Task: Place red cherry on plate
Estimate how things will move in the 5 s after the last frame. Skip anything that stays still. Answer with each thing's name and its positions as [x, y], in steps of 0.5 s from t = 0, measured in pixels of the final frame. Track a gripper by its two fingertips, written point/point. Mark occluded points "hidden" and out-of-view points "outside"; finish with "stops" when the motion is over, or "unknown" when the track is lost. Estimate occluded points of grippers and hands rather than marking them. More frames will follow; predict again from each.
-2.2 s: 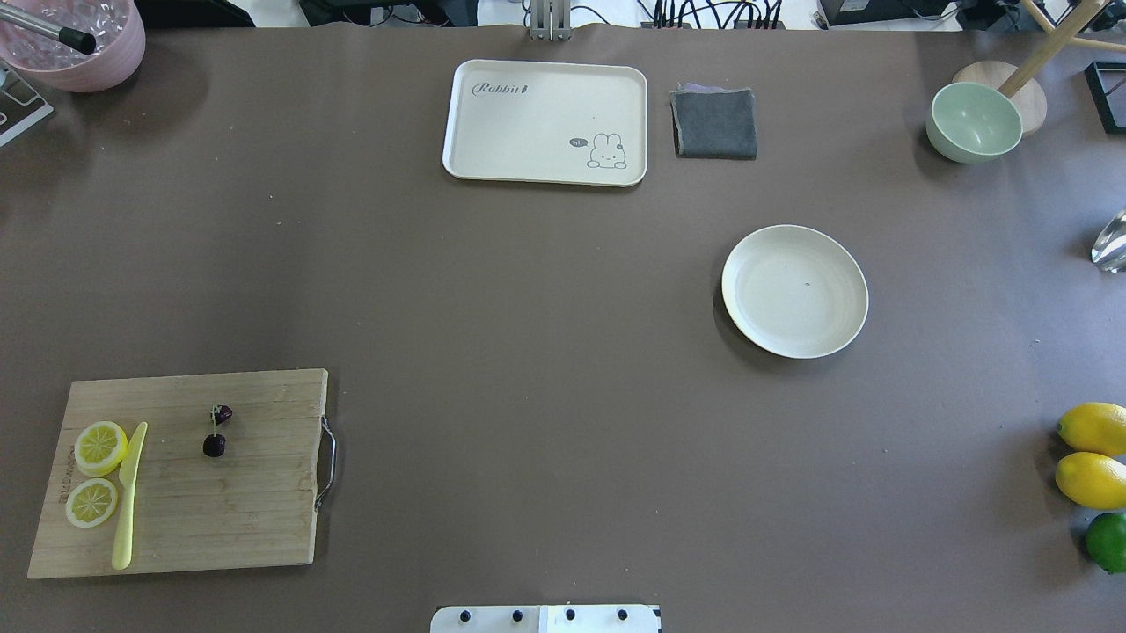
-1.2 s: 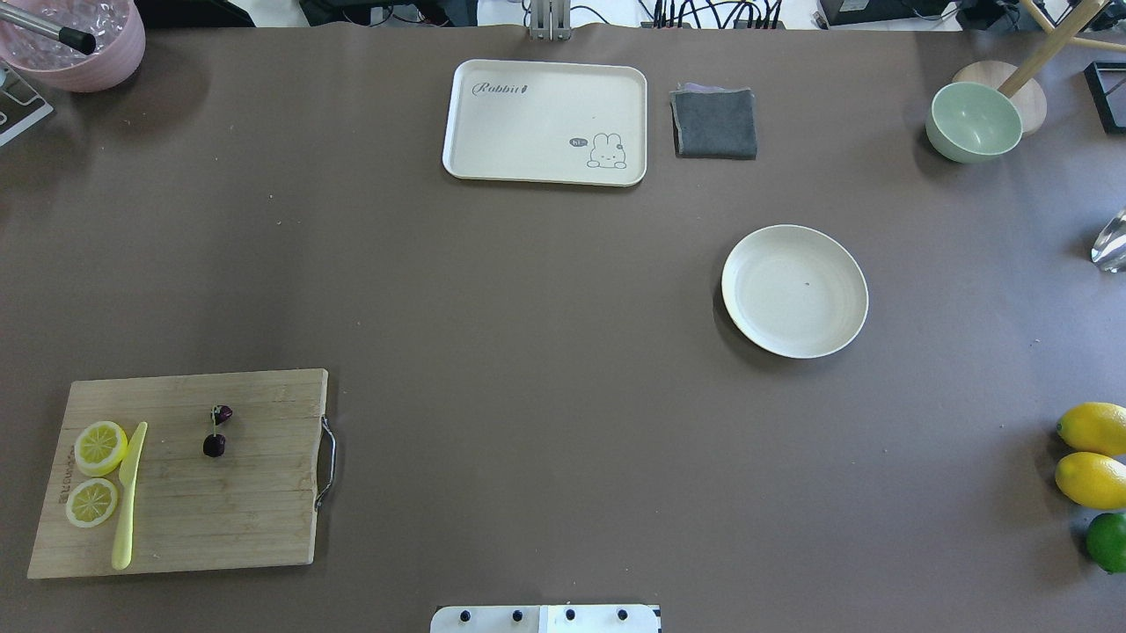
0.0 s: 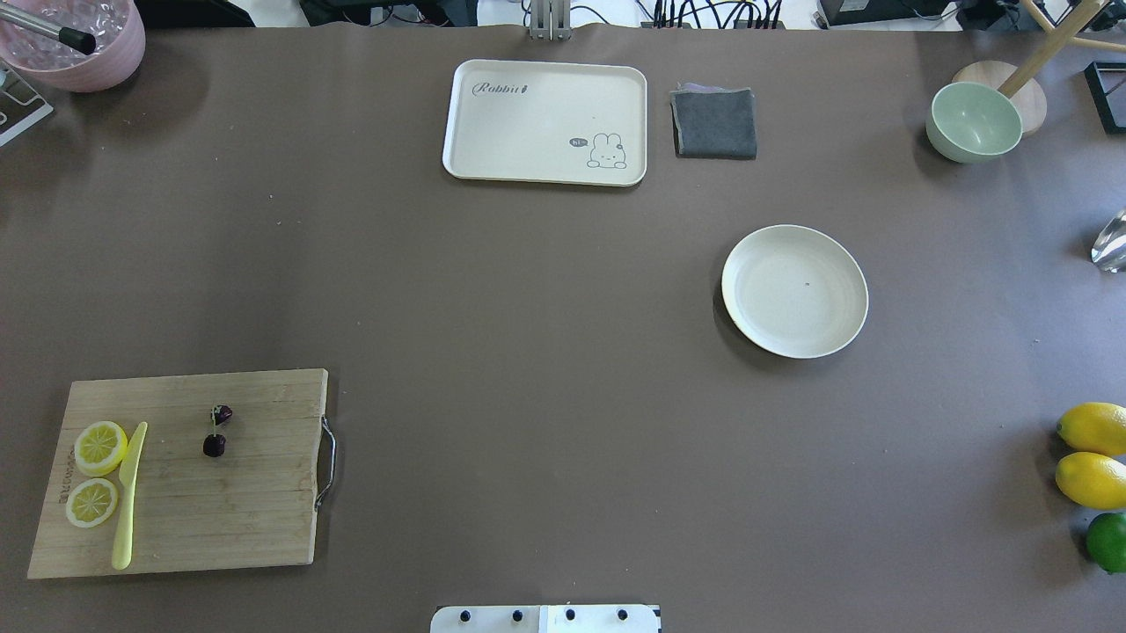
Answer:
round white plate: [795, 292] [795, 292] [795, 292] [795, 292] [795, 292] [795, 292] [795, 292] [793, 292] [770, 269] [742, 234] [636, 249]
robot's right gripper: outside outside outside [1027, 184]/[1093, 181] [928, 218]/[988, 215] [852, 268]/[909, 266] [831, 283]/[885, 279] [839, 284]/[862, 283] [845, 272]/[848, 272] [811, 226]/[814, 226] [700, 246]/[703, 246]

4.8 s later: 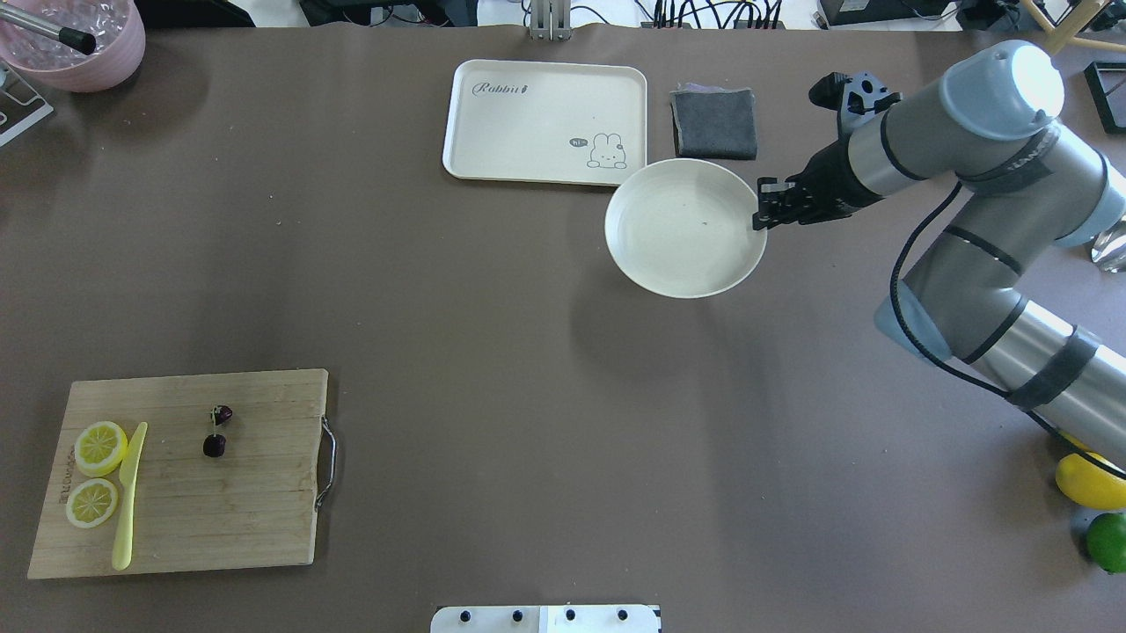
round white plate: [686, 229] [575, 274] [541, 314] [533, 329] stops
pair of dark red cherries: [216, 431] [216, 431] [216, 431] [216, 431] [216, 431] [216, 431] [216, 431] [216, 431] [216, 431] [216, 431] [267, 420]
robot's left gripper: outside outside outside outside outside/[26, 199] [175, 239]/[230, 252] [178, 288]/[240, 305] [179, 360]/[245, 372] [186, 393]/[246, 402] [195, 408]/[218, 411] [207, 417]/[208, 417]
robot's right gripper: [755, 225]/[757, 226] [644, 274]/[647, 275] [610, 320]/[613, 320] [604, 327]/[611, 328] [592, 318]/[631, 326] [628, 274]/[686, 290] [647, 261]/[705, 278] [656, 247]/[714, 266] [700, 208]/[759, 227] [740, 183]/[801, 204] [761, 186]/[822, 207]

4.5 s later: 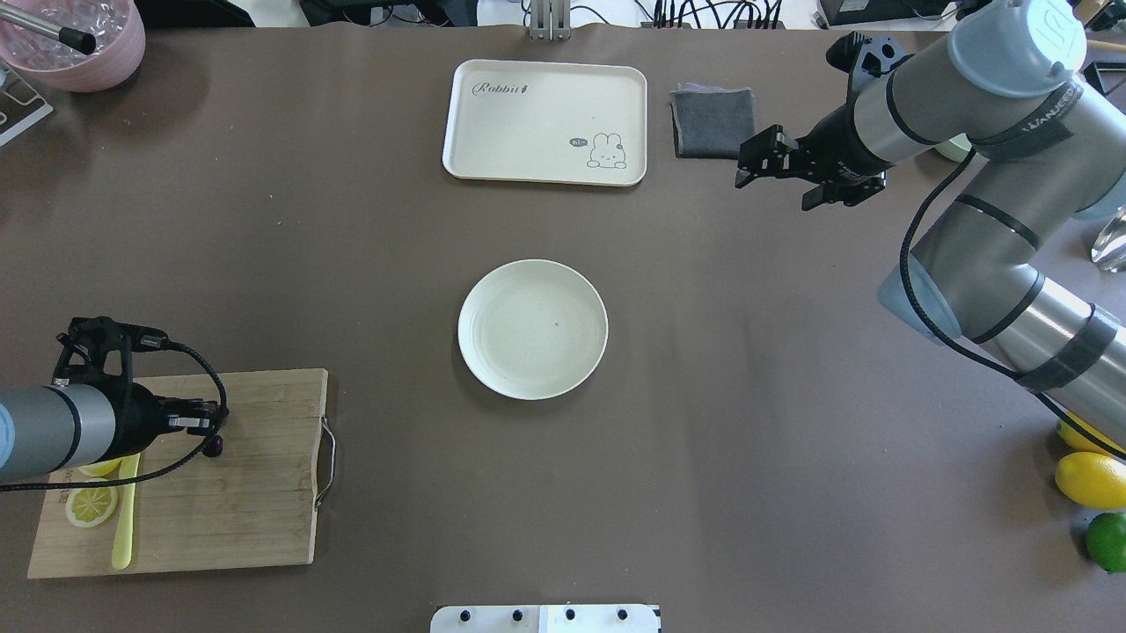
pair of dark red cherries: [216, 431] [267, 420] [318, 409] [424, 383] [508, 351] [525, 345] stops
robot's left gripper: [195, 408]/[218, 411] [207, 417]/[208, 417] [254, 403]/[255, 403] [415, 357]/[416, 357] [500, 325]/[501, 326] [529, 315]/[530, 315] [511, 309]/[542, 311] [448, 222]/[517, 241] [248, 106]/[321, 125] [19, 93]/[97, 103] outside
robot's right gripper: [740, 183]/[801, 204] [761, 186]/[822, 207] [814, 157]/[877, 176] [908, 157]/[975, 167] [1038, 192]/[1107, 192] [1113, 218]/outside outside outside outside outside outside

